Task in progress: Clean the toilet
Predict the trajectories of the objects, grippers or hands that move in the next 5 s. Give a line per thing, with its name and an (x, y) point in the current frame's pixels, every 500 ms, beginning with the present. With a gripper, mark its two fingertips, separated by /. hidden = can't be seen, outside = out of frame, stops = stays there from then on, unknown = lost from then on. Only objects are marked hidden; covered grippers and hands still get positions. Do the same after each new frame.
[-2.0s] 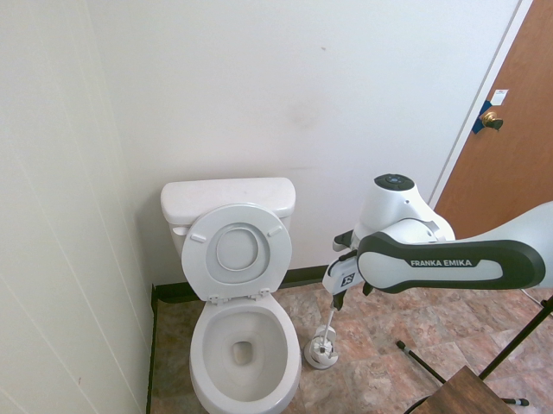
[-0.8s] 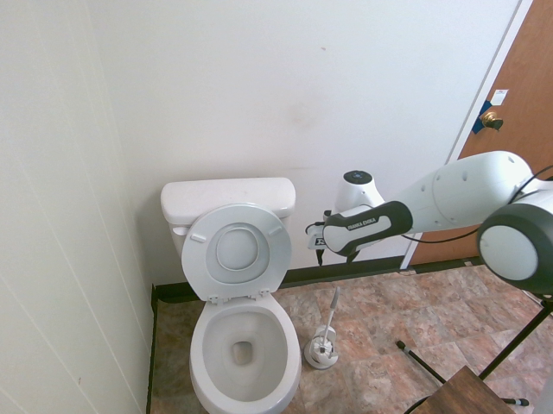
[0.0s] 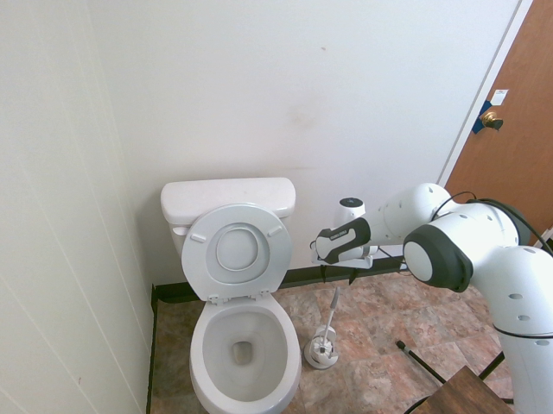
white toilet brush: (328, 325) (328, 325) (328, 325) (328, 325) (329, 324) (329, 324) (330, 323) (340, 306) (347, 285) (317, 282) (287, 292)
gripper: (324, 283)/(349, 285) (324, 293)/(347, 296) (322, 299)/(346, 301) (323, 300)/(341, 302) (326, 301)/(340, 303) (329, 303)/(339, 304) (333, 304)/(338, 305) (346, 282)/(352, 283) (359, 257)/(366, 258) (331, 251)/(338, 252) (295, 269)/(302, 270)

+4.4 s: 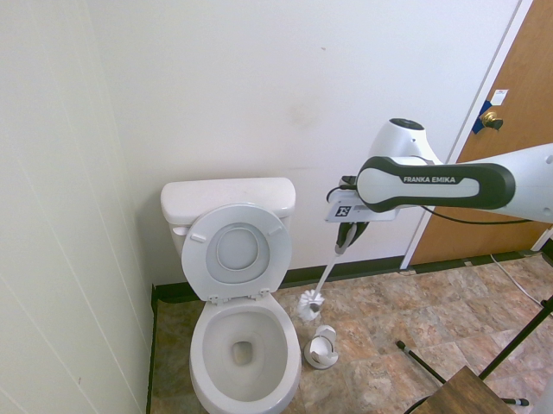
white toilet brush: (323, 280) (293, 290) (263, 300) (242, 309) (230, 319) (227, 338) (251, 346) (264, 328) (245, 313) (263, 295) (298, 273)
gripper: (338, 248)/(346, 248) (302, 265)/(309, 266) (266, 283)/(273, 284) (240, 299)/(247, 300) (225, 309)/(232, 310) (221, 329)/(228, 330) (249, 339)/(256, 340) (263, 317)/(270, 318) (243, 303)/(250, 304) (265, 280)/(272, 281) (304, 252)/(312, 252)

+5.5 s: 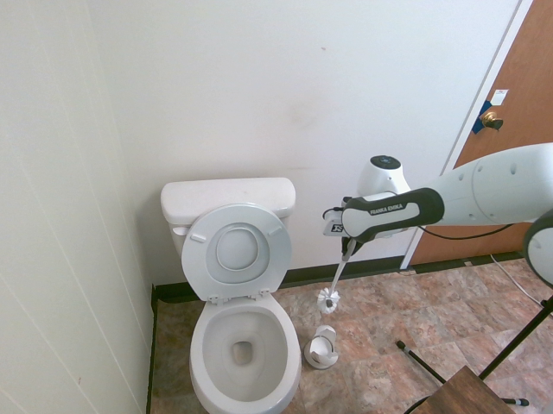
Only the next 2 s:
white toilet brush: (335, 281) (338, 299) (335, 314) (332, 319) (329, 324)
gripper: (342, 256)/(349, 257) (343, 274)/(349, 275) (339, 290)/(344, 291) (334, 297)/(339, 298) (330, 304)/(335, 305)

